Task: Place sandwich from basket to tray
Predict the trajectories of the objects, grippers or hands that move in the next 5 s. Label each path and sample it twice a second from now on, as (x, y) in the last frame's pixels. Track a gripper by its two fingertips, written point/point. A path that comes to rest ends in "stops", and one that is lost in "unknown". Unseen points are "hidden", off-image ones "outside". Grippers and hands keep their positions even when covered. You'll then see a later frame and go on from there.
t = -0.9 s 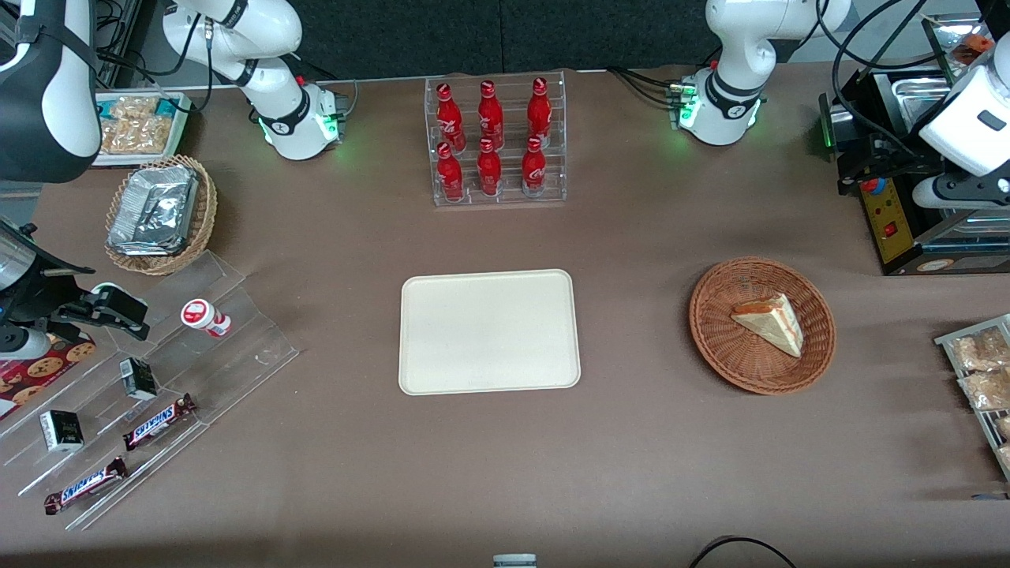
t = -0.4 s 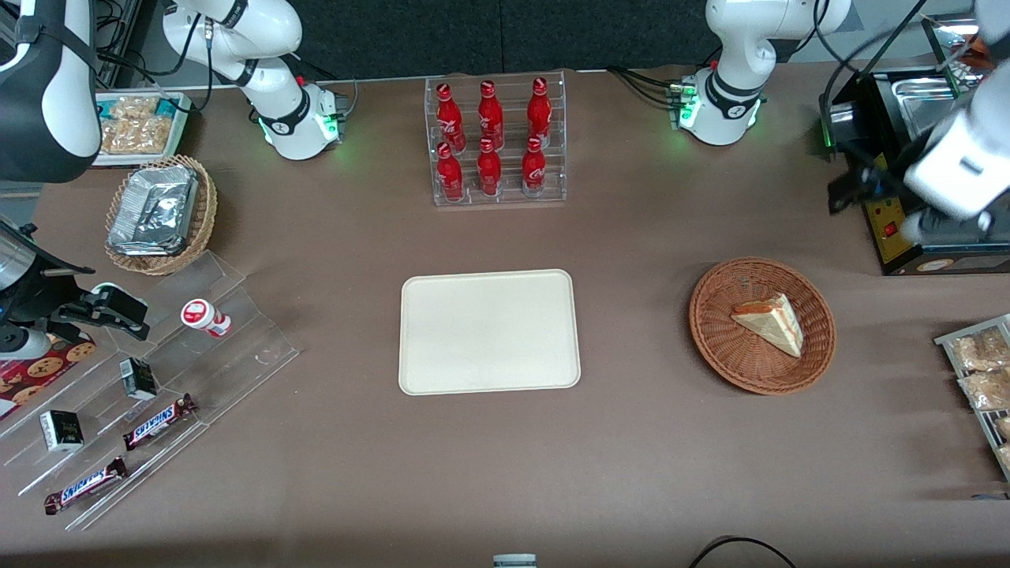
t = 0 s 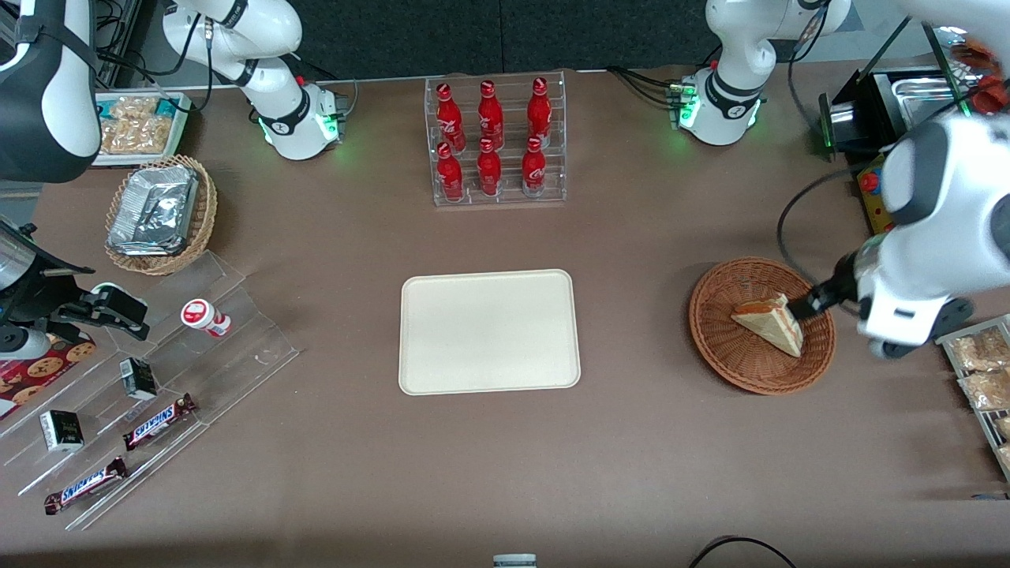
triangular sandwich: (772, 323) (772, 323) (772, 323) (772, 323) (772, 323) (768, 323) (738, 323) (648, 322) (558, 321) (491, 323) (482, 327)
gripper: (793, 308)/(839, 279) (770, 339)/(803, 306) (801, 341)/(826, 305) (785, 341)/(807, 306) (772, 333)/(790, 305) (771, 326)/(779, 315) (741, 317)/(747, 312) (637, 300)/(645, 297) (542, 299)/(551, 298) (488, 311)/(495, 311) (481, 318)/(487, 318)

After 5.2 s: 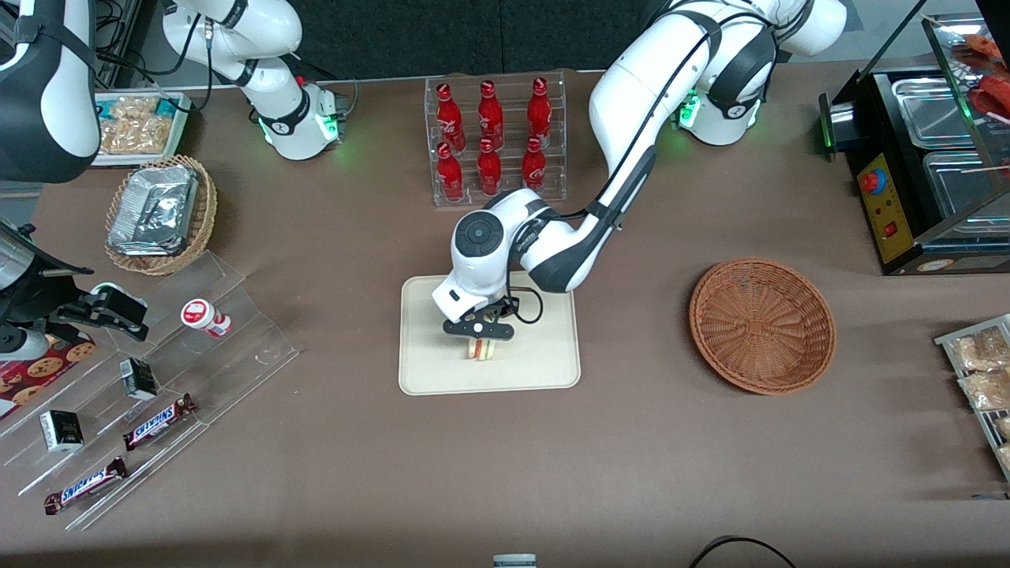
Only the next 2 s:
gripper: (481, 319)/(489, 319) (465, 322)/(502, 324) (524, 307)/(577, 308) (701, 261)/(758, 266) (821, 213)/(887, 215)

